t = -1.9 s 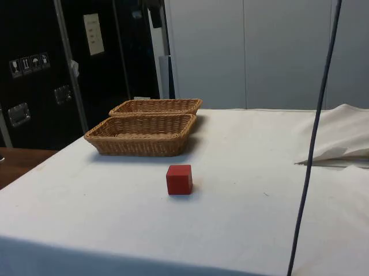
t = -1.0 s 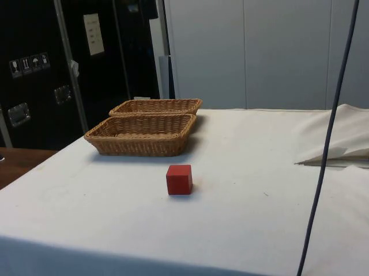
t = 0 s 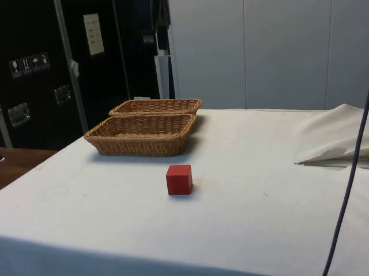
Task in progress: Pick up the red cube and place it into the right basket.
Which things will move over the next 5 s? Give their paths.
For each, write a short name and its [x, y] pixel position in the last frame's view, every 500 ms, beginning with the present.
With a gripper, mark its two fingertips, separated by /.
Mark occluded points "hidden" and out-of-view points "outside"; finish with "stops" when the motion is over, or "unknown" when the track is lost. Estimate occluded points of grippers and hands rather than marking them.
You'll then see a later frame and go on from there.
red cube: [179, 179] [179, 179] [179, 179] [179, 179] [179, 179] [179, 179] [179, 179] [179, 179] [179, 180] [177, 178] [172, 158]
black two-finger gripper: [150, 60]/[163, 49] [158, 86]/[170, 76] [161, 111]/[172, 98] [166, 133]/[176, 118] [170, 149]/[181, 133] [171, 166]/[183, 148] [170, 183]/[181, 164] [171, 188]/[182, 169] [174, 192]/[183, 174] [175, 187]/[180, 174] [170, 166]/[175, 154]

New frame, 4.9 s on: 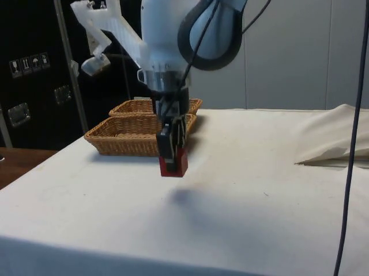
red cube: [174, 162] [167, 140] [161, 118] [156, 98] [157, 97] [161, 94] [164, 91] [166, 93] [171, 95] [174, 95] [176, 95]
black two-finger gripper: [171, 170]/[176, 158] [165, 147]/[170, 136] [159, 124]/[164, 114] [153, 104]/[160, 95] [154, 102]/[160, 94] [158, 99]/[164, 92] [162, 97]/[168, 90] [164, 98]/[170, 91] [168, 101]/[174, 94] [170, 101]/[177, 94] [173, 101]/[180, 94]

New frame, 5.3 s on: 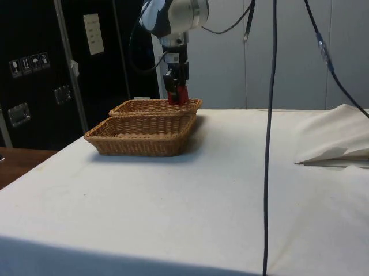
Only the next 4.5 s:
red cube: [178, 95] [177, 98] [177, 100] [176, 102] [172, 107] stops
black two-finger gripper: [175, 101]/[182, 94] [174, 103]/[181, 96] [173, 105]/[181, 99] [172, 107]/[180, 101] [170, 105]/[183, 94] [168, 100]/[183, 89] [164, 99]/[179, 90] [159, 104]/[174, 94] [156, 108]/[172, 98] [153, 111]/[169, 101]

